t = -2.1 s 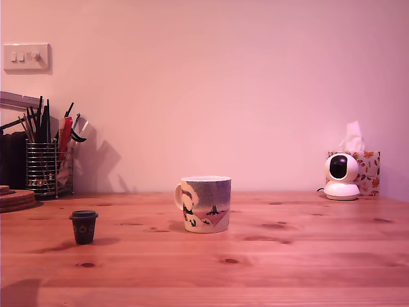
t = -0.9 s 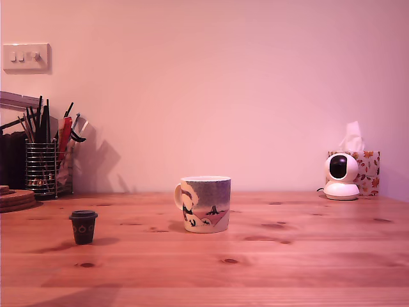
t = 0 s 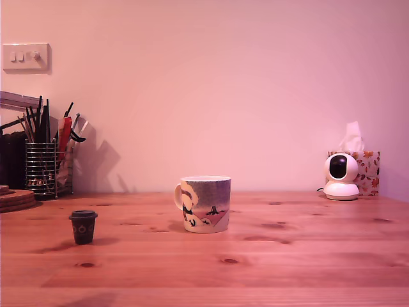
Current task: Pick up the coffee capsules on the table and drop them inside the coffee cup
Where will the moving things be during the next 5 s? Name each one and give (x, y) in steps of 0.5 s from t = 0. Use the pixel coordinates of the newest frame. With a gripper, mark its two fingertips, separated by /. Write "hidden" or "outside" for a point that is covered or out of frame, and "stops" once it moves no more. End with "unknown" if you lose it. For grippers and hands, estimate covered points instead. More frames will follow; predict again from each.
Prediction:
gripper: outside outside outside outside outside/(3, 183) outside/(12, 211) outside/(23, 219) (17, 236)/(45, 239) (51, 238)/(77, 241) (73, 226)/(97, 228) (80, 231)/(103, 234)

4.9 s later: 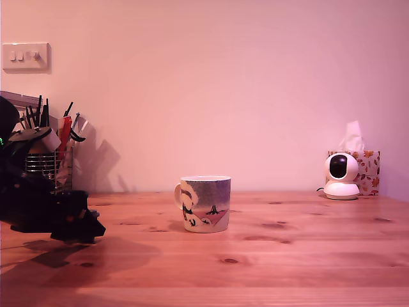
black coffee capsule: (85, 226) (85, 226) (84, 226) (94, 201) (129, 175) (167, 153) (180, 146) (187, 138) (183, 145) (181, 149) (183, 143)
gripper: (81, 230)/(104, 232) (81, 235)/(101, 238) (86, 235)/(96, 237) (98, 216)/(107, 217) (133, 184)/(142, 184) (172, 163)/(180, 163) (184, 158)/(192, 157) (192, 147)/(200, 146) (186, 159)/(195, 158) (186, 160)/(195, 160) (189, 151)/(197, 150)

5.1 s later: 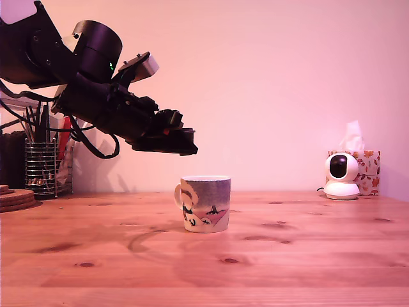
black coffee capsule: (183, 141) (183, 168) hidden hidden hidden hidden hidden hidden hidden hidden hidden
blue coffee capsule: hidden hidden hidden hidden hidden hidden (228, 192) (167, 236) (150, 253) (153, 253) (154, 253)
gripper: (189, 151)/(197, 150) (187, 149)/(202, 149) (187, 149)/(203, 149) (190, 151)/(200, 151) (181, 126)/(182, 126) (136, 148)/(136, 148) (132, 162)/(132, 162) (136, 174)/(137, 174) (142, 180)/(143, 180) (127, 171)/(127, 171) (111, 128)/(111, 127)

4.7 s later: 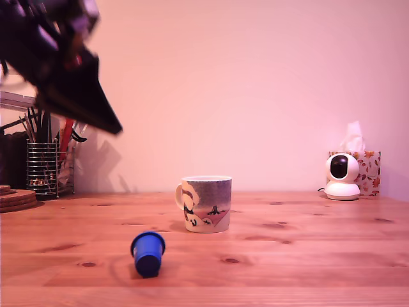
blue coffee capsule: (148, 253) (158, 253) (158, 253) (157, 253) (149, 253) (156, 253) stops
gripper: (119, 136)/(119, 136) (109, 129)/(110, 129) (93, 133)/(93, 133) (109, 133)/(109, 133) (92, 149)/(123, 138) (95, 162)/(137, 147) (127, 205)/(171, 193) (133, 219)/(176, 209) (140, 242)/(182, 231) (141, 255)/(181, 241) (141, 263)/(182, 249)

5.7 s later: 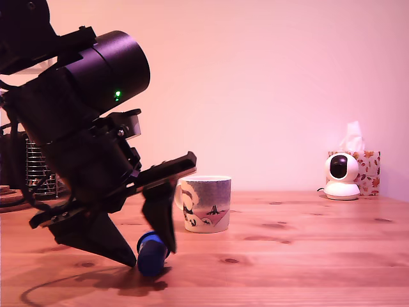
blue coffee capsule: (153, 253) (151, 255) (151, 243) (164, 190) (170, 166) (176, 137) (182, 117) (195, 118) (188, 129) (193, 141) (197, 142)
gripper: (137, 267)/(174, 255) (144, 267)/(164, 261) (143, 258)/(164, 252) (158, 200)/(176, 191) (175, 170)/(192, 161) (174, 142)/(189, 134) (174, 121)/(189, 113) (195, 124)/(208, 118) (185, 135)/(197, 130) (192, 149)/(204, 144) (196, 147)/(209, 142)

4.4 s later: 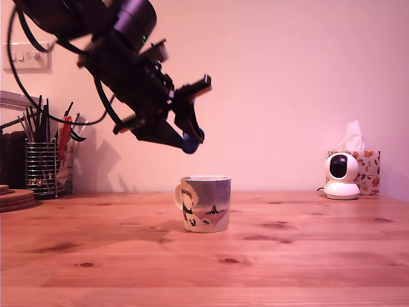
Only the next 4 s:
gripper: (190, 146)/(202, 140) (197, 146)/(209, 141) (195, 150)/(207, 145) (189, 155)/(211, 147) (189, 155)/(212, 147) (195, 151)/(201, 149) (179, 130)/(179, 130) (112, 118)/(112, 118) (30, 103)/(30, 102)

